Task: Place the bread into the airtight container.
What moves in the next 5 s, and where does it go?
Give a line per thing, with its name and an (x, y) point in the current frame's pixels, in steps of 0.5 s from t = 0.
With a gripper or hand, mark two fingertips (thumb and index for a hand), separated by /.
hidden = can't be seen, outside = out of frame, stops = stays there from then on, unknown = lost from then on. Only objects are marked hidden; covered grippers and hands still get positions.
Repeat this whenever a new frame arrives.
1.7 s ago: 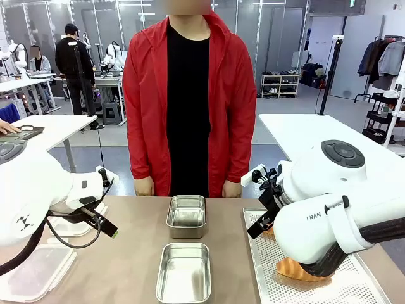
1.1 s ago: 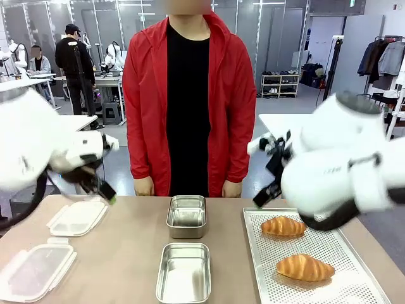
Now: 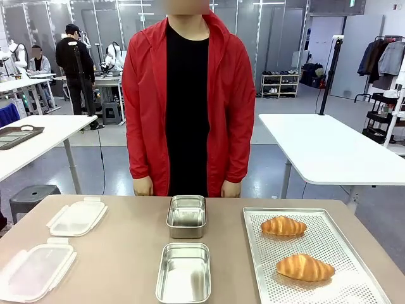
large croissant: (305, 268) (305, 268) (305, 268) (305, 268) (305, 268) (305, 268) (305, 268) (305, 268) (305, 268) (305, 266) (305, 256)
robot's right gripper: outside outside outside (330, 198)/(333, 224) (310, 230)/(315, 258) (310, 230)/(316, 258) (303, 226)/(309, 254) (306, 241)/(312, 267) (305, 254)/(311, 279) (303, 266)/(307, 282) (304, 265)/(306, 274)

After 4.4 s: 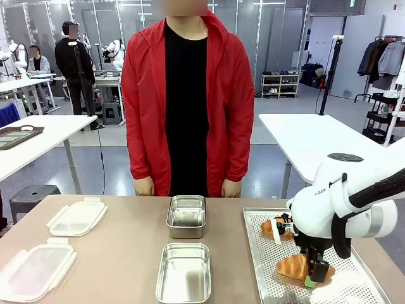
large croissant: (305, 268) (305, 258) (293, 248) (240, 243) (191, 262) (185, 262) (180, 263) (181, 267) (190, 270) (190, 277) (179, 281)
dark serving tray: (14, 137) (14, 137) (14, 137) (14, 137) (14, 137) (14, 136) (12, 128) (8, 113) (4, 106) hidden hidden
background person's hand: outside outside outside outside (23, 114)/(20, 120) (23, 120)/(25, 122) (21, 116)/(26, 118) (16, 102)/(21, 105) (10, 98)/(16, 101) outside outside
robot's right gripper: (303, 264)/(307, 283) (303, 268)/(305, 276) (298, 250)/(299, 258) (240, 246)/(239, 255) (194, 265)/(192, 273) (189, 264)/(186, 273) (181, 264)/(176, 271) (185, 273)/(175, 277) (202, 265)/(171, 272) (203, 263)/(171, 269) (206, 263)/(174, 270)

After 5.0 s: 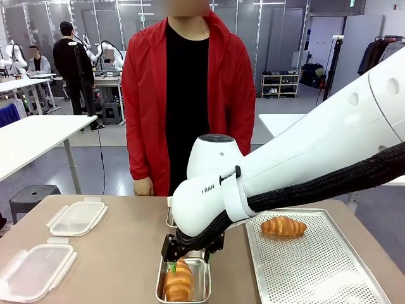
translucent plastic lid: (35, 271) (35, 271) (35, 271) (35, 271) (35, 271) (35, 272) (86, 255) (166, 257) (184, 271) stops
hand on the left: (153, 195)/(148, 199) (153, 194)/(149, 199) (154, 194)/(150, 199) (153, 193)/(148, 198) (140, 190)/(135, 197) (103, 227)/(94, 231) (93, 235)/(82, 241) (146, 238)/(131, 248) (166, 260)/(151, 274) (169, 272)/(161, 287) (172, 290)/(173, 303)
hand on the right: (223, 196)/(227, 201) (224, 196)/(228, 201) (225, 196)/(229, 200) (225, 194)/(229, 199) (223, 186)/(221, 192) (221, 205)/(216, 213) (216, 229)/(209, 244) (208, 253)/(215, 270) (205, 268)/(218, 282) (200, 259)/(204, 273) (192, 244)/(184, 260)
robot's right gripper: (206, 263)/(174, 270) (205, 263)/(173, 269) (204, 261)/(172, 268) (222, 208)/(190, 216) (283, 167)/(253, 179) (316, 160)/(298, 174) (293, 178)/(277, 190) outside/(390, 154) outside outside outside

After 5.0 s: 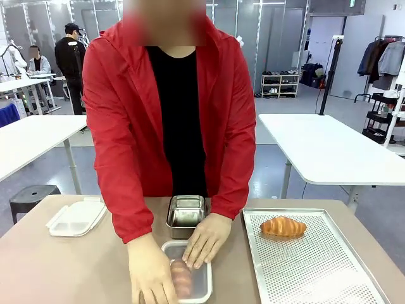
hand on the left: (172, 290)/(173, 303) (144, 266)/(139, 281) (138, 212)/(133, 217) (156, 197)/(152, 201) (171, 186)/(168, 190) (169, 189)/(166, 194) (158, 190)/(154, 195) (153, 193)/(150, 197) (153, 192)/(149, 197) (154, 191)/(151, 196) (155, 190)/(153, 195)
hand on the right: (192, 244)/(184, 260) (234, 208)/(240, 224) (266, 180)/(275, 182) (258, 188)/(265, 192) (250, 195)/(254, 200) (238, 196)/(243, 200) (229, 195)/(234, 199) (224, 195)/(227, 200) stops
robot's right gripper: outside outside outside (361, 152)/(367, 170) (321, 176)/(336, 195) (315, 178)/(328, 198) (301, 181)/(313, 200) (288, 198)/(296, 218) (285, 211)/(292, 229) (282, 221)/(287, 235) (282, 225)/(284, 231)

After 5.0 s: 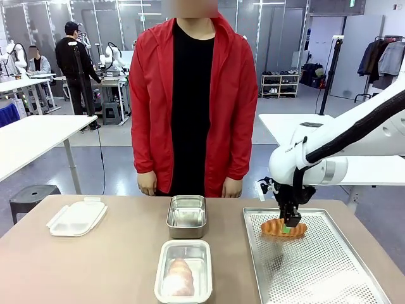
small croissant: (283, 228) (283, 224) (277, 198) (231, 194) (213, 196) (199, 196) (198, 194) (193, 201) (189, 208) (188, 212) (185, 218)
hand on the left: (155, 190)/(153, 195) (155, 190)/(153, 195) (149, 187)/(146, 192) (140, 191)/(137, 195) (143, 191)/(139, 196) (145, 192)/(141, 197) (147, 192)/(143, 197) (146, 191)/(143, 197) (149, 191)/(146, 196) (156, 191)/(154, 196) (166, 191)/(164, 196)
hand on the right: (223, 196)/(228, 200) (224, 196)/(228, 200) (219, 196)/(223, 200) (218, 194)/(223, 199) (219, 194)/(224, 199) (220, 195)/(225, 199) (220, 195)/(225, 200) (218, 196)/(223, 200) (218, 196)/(223, 200) (223, 195)/(228, 199) (234, 193)/(237, 197)
robot's right gripper: (282, 225)/(284, 231) (282, 222)/(283, 226) (273, 195)/(274, 198) (228, 193)/(228, 196) (199, 196)/(199, 198) (199, 196)/(198, 198) (198, 191)/(197, 193) (196, 200)/(193, 201) (190, 204)/(186, 205) (196, 202)/(178, 207) (202, 200)/(181, 206)

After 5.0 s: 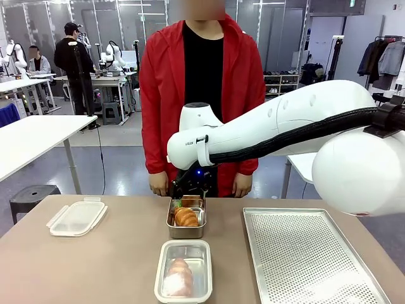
translucent plastic lid: (77, 218) (77, 218) (77, 218) (77, 218) (77, 218) (77, 218) (77, 218) (119, 213) (162, 207) (187, 205) (187, 207)
hand on the left: (166, 191)/(164, 196) (169, 189)/(166, 194) (171, 187)/(168, 191) (169, 186)/(166, 191) (158, 189)/(154, 194) (130, 181)/(128, 189) (104, 219)/(90, 218) (129, 211)/(118, 214) (154, 202)/(145, 211) (171, 200)/(164, 211) (176, 208)/(172, 219)
hand on the right: (234, 193)/(237, 197) (235, 193)/(239, 197) (237, 193)/(241, 197) (235, 193)/(239, 198) (227, 195)/(230, 199) (213, 196)/(218, 200) (207, 194)/(211, 198) (207, 195)/(214, 201) (207, 196)/(216, 205) (205, 197)/(213, 206) (199, 195)/(201, 204)
robot's right gripper: (202, 200)/(181, 206) (200, 199)/(178, 206) (200, 199)/(178, 206) (203, 195)/(181, 202) (233, 159)/(210, 165) (299, 122)/(278, 125) (360, 72)/(336, 76) (377, 57)/(349, 64) (371, 62)/(344, 69) stops

